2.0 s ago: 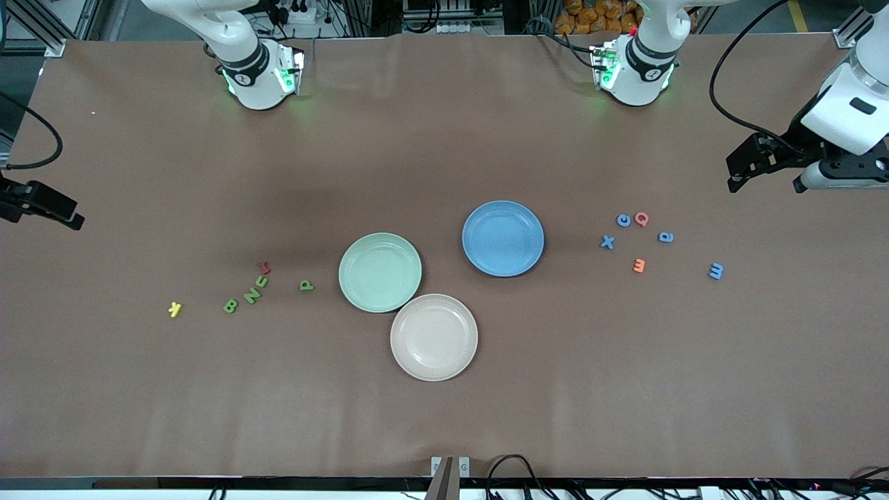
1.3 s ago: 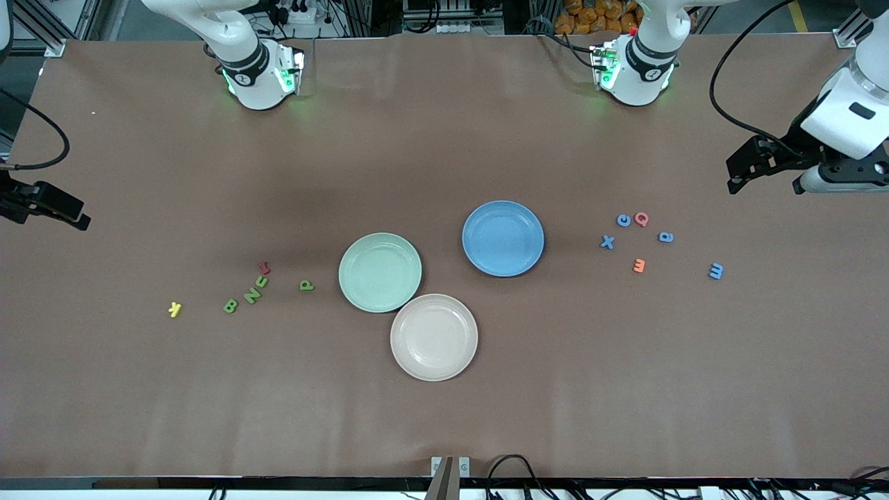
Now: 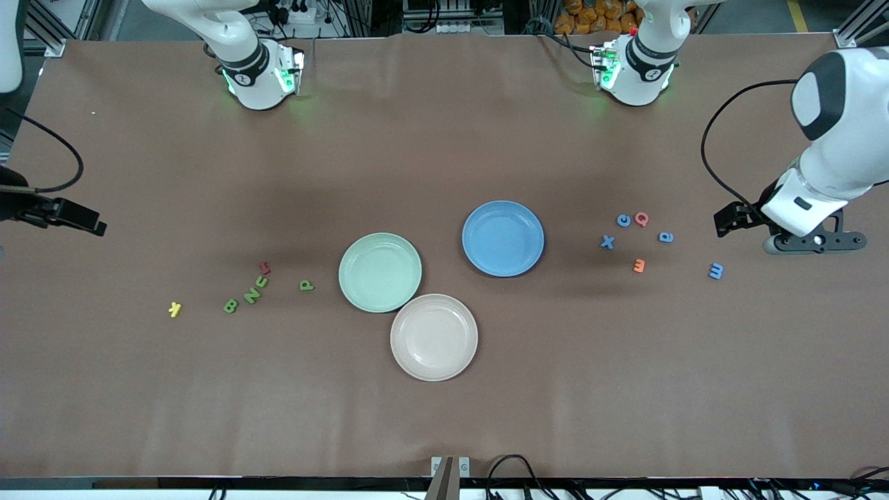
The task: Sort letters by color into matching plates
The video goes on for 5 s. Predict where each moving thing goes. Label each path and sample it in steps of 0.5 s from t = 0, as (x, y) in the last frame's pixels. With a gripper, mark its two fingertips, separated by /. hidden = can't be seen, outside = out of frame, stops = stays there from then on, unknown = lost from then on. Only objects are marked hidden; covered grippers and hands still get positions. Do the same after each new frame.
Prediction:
robot's left gripper: (720, 235)/(768, 233) (719, 237)/(764, 239) (712, 247)/(751, 249) (709, 258)/(744, 261) (709, 262)/(737, 265) (711, 267)/(739, 272) (713, 271)/(739, 277) (709, 271)/(732, 277) (708, 272)/(728, 277) (712, 275)/(722, 278) (711, 282)/(722, 285)
robot's right gripper: (54, 225)/(104, 232) (96, 243)/(141, 254) (149, 262)/(186, 282) (186, 281)/(211, 309) (212, 288)/(231, 317) (219, 288)/(238, 316) (231, 292)/(250, 319) (238, 294)/(256, 320) (238, 292)/(256, 318) (240, 288)/(258, 312) (243, 289)/(259, 311)

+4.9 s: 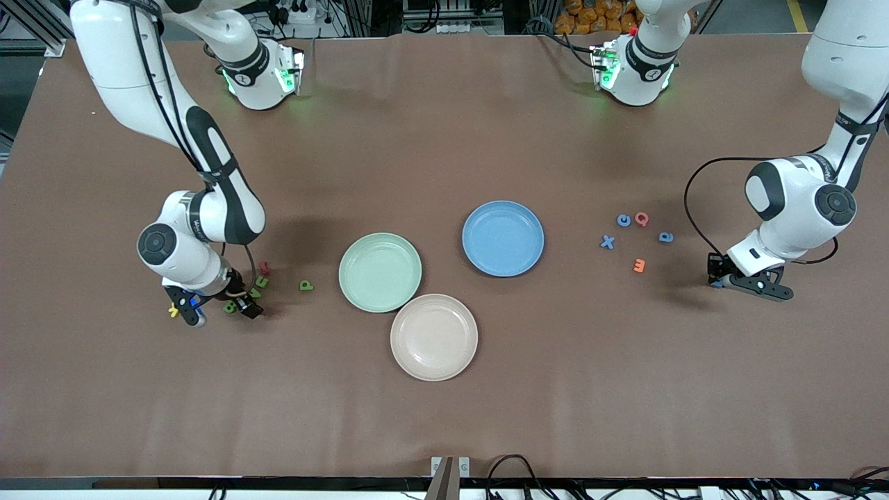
blue letter M: (717, 282) (709, 289) (701, 290) (691, 287) (672, 283) (656, 279) hidden hidden hidden hidden hidden
robot's left gripper: (712, 281)/(722, 284) (703, 288)/(714, 291) (695, 289)/(706, 292) (687, 286)/(698, 290) (665, 281)/(676, 284) (637, 275)/(648, 277) (599, 266)/(610, 268) (561, 254)/(572, 254) (528, 248)/(539, 247) (513, 246)/(524, 245) (509, 248)/(519, 247)
robot's right gripper: (243, 289)/(259, 311) (245, 291)/(258, 309) (247, 293)/(256, 306) (247, 293)/(256, 303) (248, 293)/(256, 302) (248, 291)/(256, 299) (242, 290)/(253, 296) (264, 289)/(276, 293) (294, 285)/(308, 288) (335, 270)/(349, 271) (353, 267)/(368, 267)

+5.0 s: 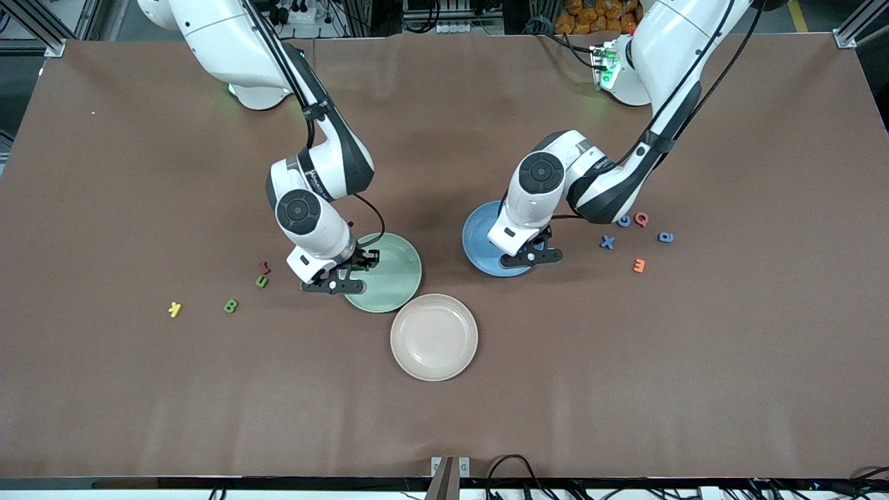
robot's left gripper: (509, 248)/(519, 247) (501, 250)/(528, 247) (500, 254)/(537, 249) (523, 256)/(562, 254) (577, 259)/(618, 262) (606, 258)/(646, 264) (614, 251)/(653, 259) (599, 246)/(636, 254) (594, 240)/(630, 248) (591, 237)/(625, 243) (591, 237)/(621, 242)
robot's right gripper: (353, 267)/(368, 267) (346, 267)/(377, 267) (318, 279)/(355, 282) (286, 285)/(320, 297) (260, 289)/(291, 304) (245, 285)/(275, 301) (244, 281)/(274, 296) stops

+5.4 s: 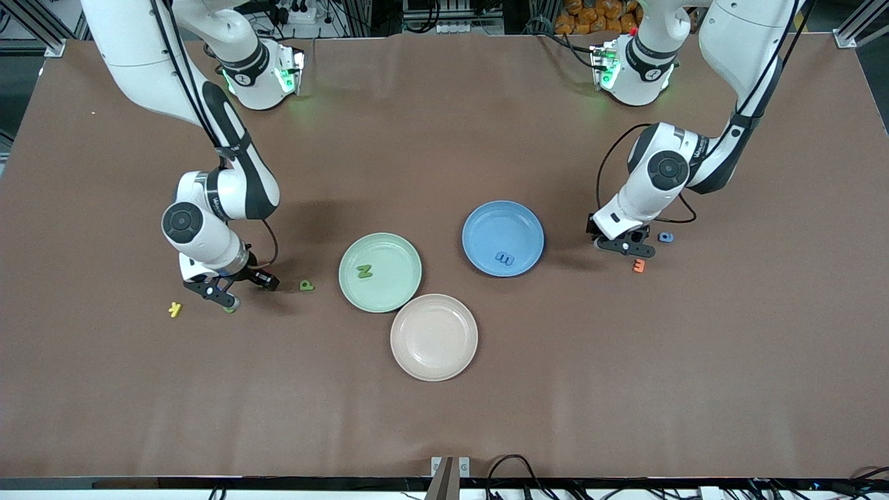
robot's left gripper: (593, 237)/(617, 242) (599, 241)/(610, 242) (590, 245)/(601, 247) (563, 248)/(574, 251) (524, 240)/(535, 243) (497, 228)/(508, 230) (491, 229)/(514, 234) (493, 229)/(528, 235) (536, 235)/(573, 239) (570, 235)/(607, 241) (615, 243)/(652, 248)
robot's right gripper: (250, 277)/(273, 287) (252, 277)/(271, 286) (255, 279)/(269, 285) (257, 280)/(266, 284) (257, 280)/(265, 283) (250, 288)/(259, 291) (271, 286)/(281, 289) (319, 278)/(329, 281) (358, 275)/(368, 278) (365, 273)/(387, 281) (343, 280)/(378, 289)

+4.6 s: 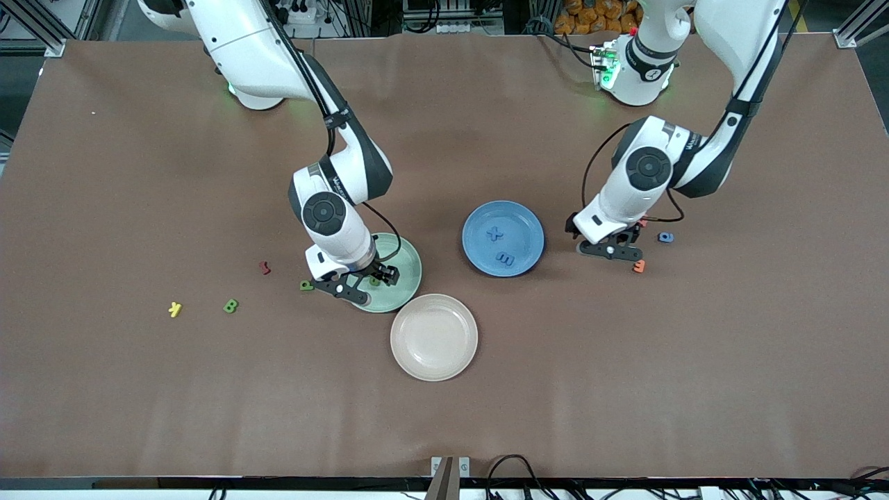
blocky blue letter: (665, 237) hidden hidden hidden (665, 237) (665, 237) (665, 237) (665, 237) (665, 237) (665, 237) (647, 245)
robot's left gripper: (574, 236)/(612, 242) (619, 243)/(656, 247) (649, 243)/(686, 246) (647, 238)/(679, 240) (661, 239)/(688, 242) (661, 238)/(687, 241) (660, 236)/(685, 239) (658, 237)/(682, 239) (660, 238)/(676, 240) (662, 238)/(676, 240) (649, 246)/(663, 248)
robot's right gripper: (364, 273)/(389, 281) (338, 283)/(372, 292) (309, 293)/(344, 303) (276, 301)/(309, 315) (263, 305)/(296, 320) (263, 298)/(294, 315) (280, 288)/(295, 320) (286, 286)/(289, 323) (289, 283)/(289, 319) (301, 278)/(303, 313) (303, 276)/(304, 310)

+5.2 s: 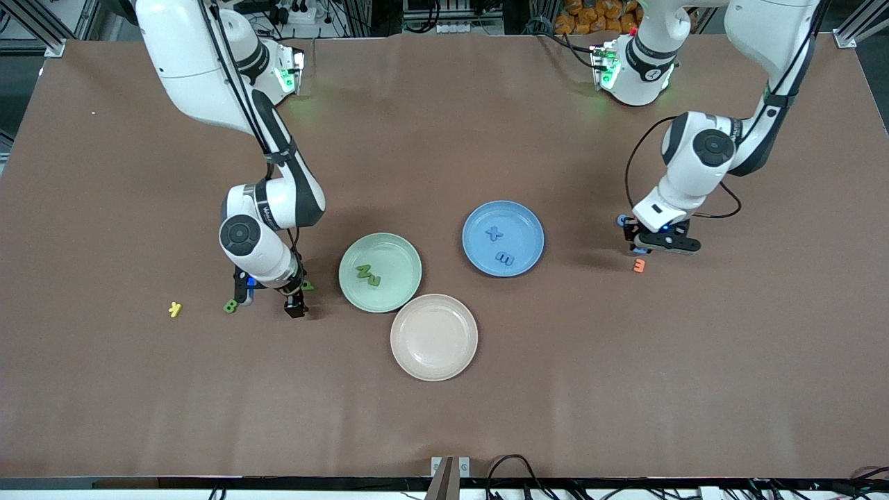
green letter P: (306, 286) (306, 286) (306, 286) (306, 286) (306, 286) hidden hidden hidden hidden (375, 269) hidden
blocky blue letter: (639, 249) (593, 246) (551, 235) (530, 230) (523, 233) stops
robot's left gripper: (633, 248)/(647, 251) (585, 247)/(599, 248) (542, 235)/(555, 236) (516, 223)/(530, 223) (509, 225)/(533, 226) (514, 227)/(549, 230) (539, 232)/(574, 243) (564, 236)/(597, 256) (582, 232)/(608, 258) (586, 222)/(609, 249) (602, 220)/(620, 249)
robot's right gripper: (303, 275)/(305, 309) (307, 274)/(309, 307) (308, 281)/(310, 301) (309, 284)/(310, 298) (309, 286)/(310, 295) (306, 282)/(310, 291) (300, 278)/(308, 285) (326, 272)/(335, 277) (354, 262)/(364, 265) (360, 258)/(382, 265) (337, 266)/(372, 276)

